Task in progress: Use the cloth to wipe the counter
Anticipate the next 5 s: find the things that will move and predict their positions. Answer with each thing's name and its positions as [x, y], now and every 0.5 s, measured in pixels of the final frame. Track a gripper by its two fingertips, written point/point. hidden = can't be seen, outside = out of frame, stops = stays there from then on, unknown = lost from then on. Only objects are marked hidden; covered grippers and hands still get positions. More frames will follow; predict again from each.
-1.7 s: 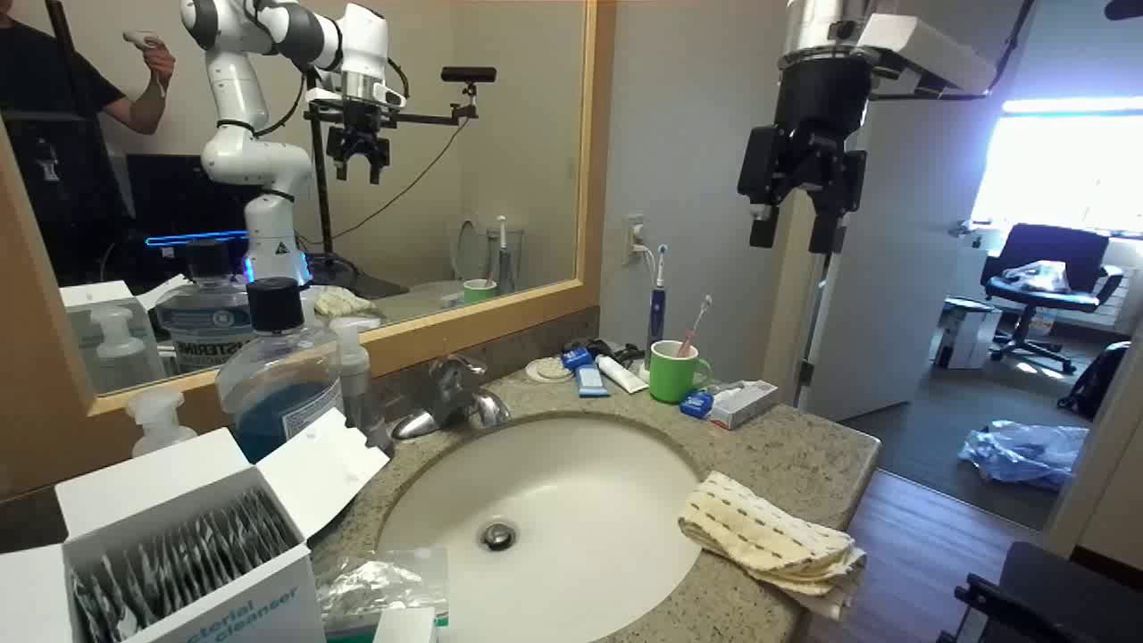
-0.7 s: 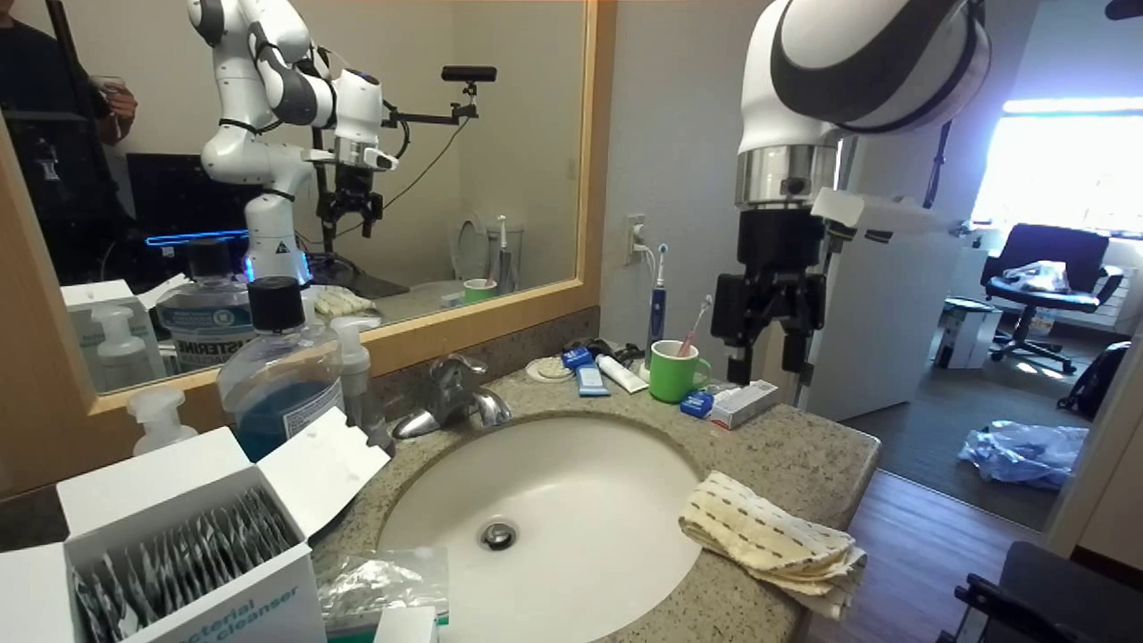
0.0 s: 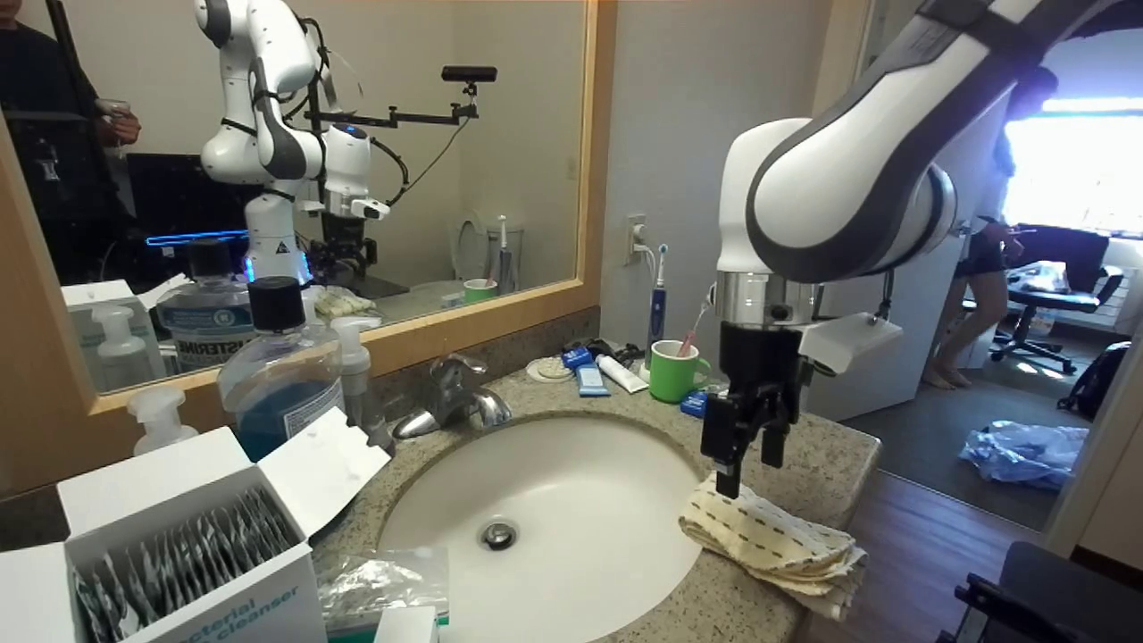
cream patterned cloth: [770, 541] [770, 541] [770, 543] [770, 545] [766, 547] [761, 550] [758, 555] [748, 570] [737, 592] [734, 598] [719, 616]
gripper: [771, 462]/[731, 490] [773, 493]/[735, 524] [781, 522]/[752, 549] [772, 536]/[757, 549] [760, 542]/[751, 549] [756, 544]/[747, 551] [755, 549]/[746, 556] [748, 560]/[739, 568] [735, 589]/[726, 599] [732, 595]/[724, 606] [720, 609]/[711, 621]

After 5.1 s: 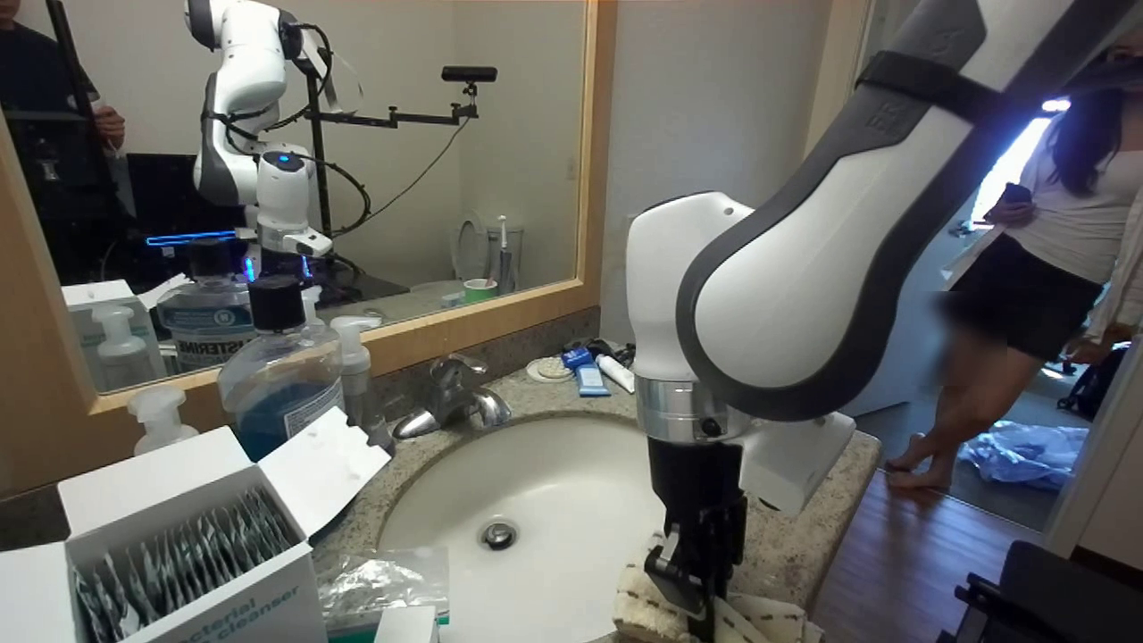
cream patterned cloth: [713, 623] [684, 639] [684, 639] hidden hidden hidden hidden hidden hidden hidden hidden
clear plastic zip bag: [380, 591] [380, 591] [380, 591] [380, 591] [380, 591] [380, 591] [380, 591] [380, 591] [371, 585] [362, 579] [354, 573]
small white carton: [405, 631] [405, 631] [405, 631] [405, 631] [405, 631] [405, 631] [405, 631] [404, 630] [389, 629] [373, 628] [359, 627]
gripper: [714, 619]/[705, 632] outside outside outside outside outside outside outside outside outside outside

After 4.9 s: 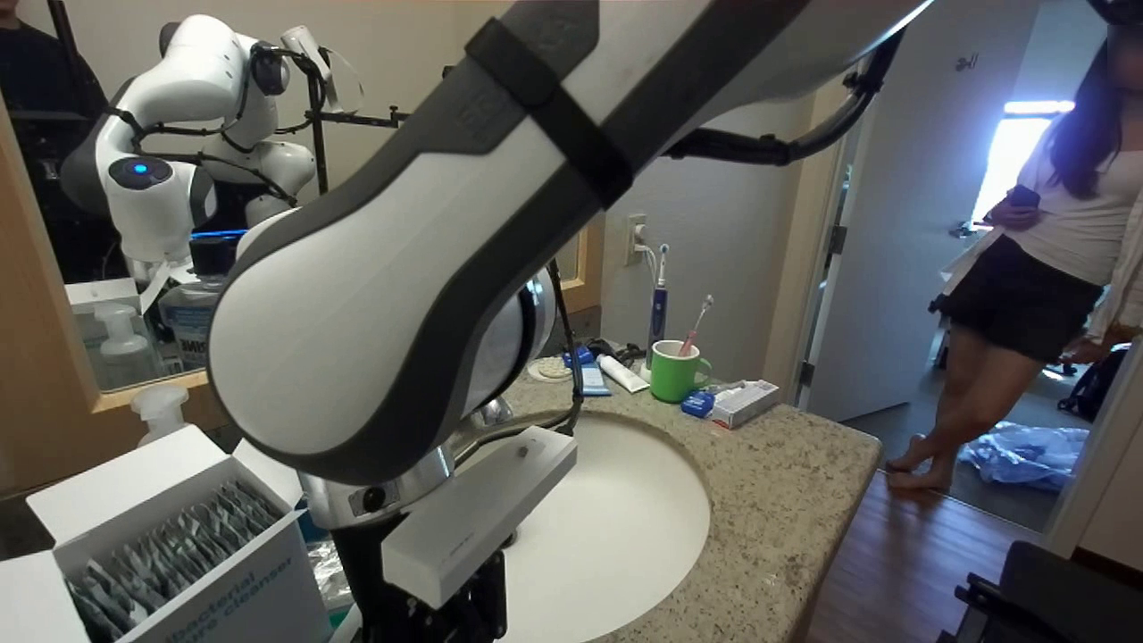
cream patterned cloth: hidden hidden hidden hidden hidden hidden hidden hidden [673, 639] [715, 631] [729, 626]
gripper: outside outside outside outside outside outside outside outside outside [725, 628]/[709, 638] [732, 624]/[716, 634]

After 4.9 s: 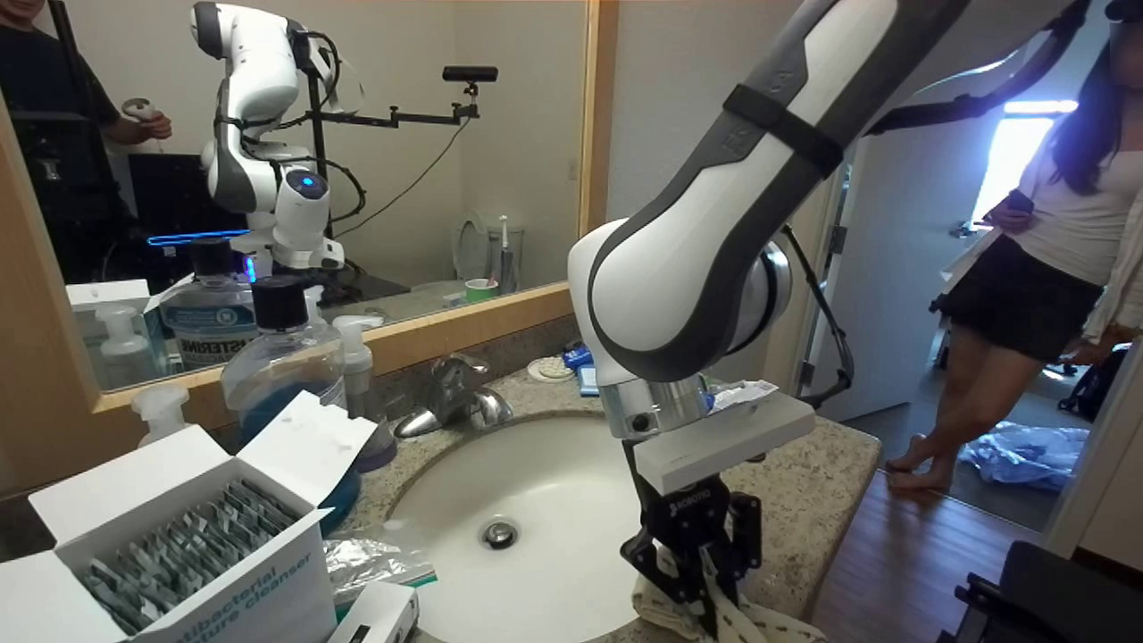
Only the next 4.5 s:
cream patterned cloth: [729, 627] [731, 618] [737, 605] [748, 591] [773, 581] stops
gripper: [732, 624]/[716, 634] [730, 618]/[715, 628] [734, 594]/[719, 604] [741, 581]/[727, 591] [768, 565]/[752, 581] [795, 540]/[753, 590] [798, 526]/[755, 590] [796, 524]/[763, 590] [802, 510]/[772, 578] [812, 497]/[786, 568]

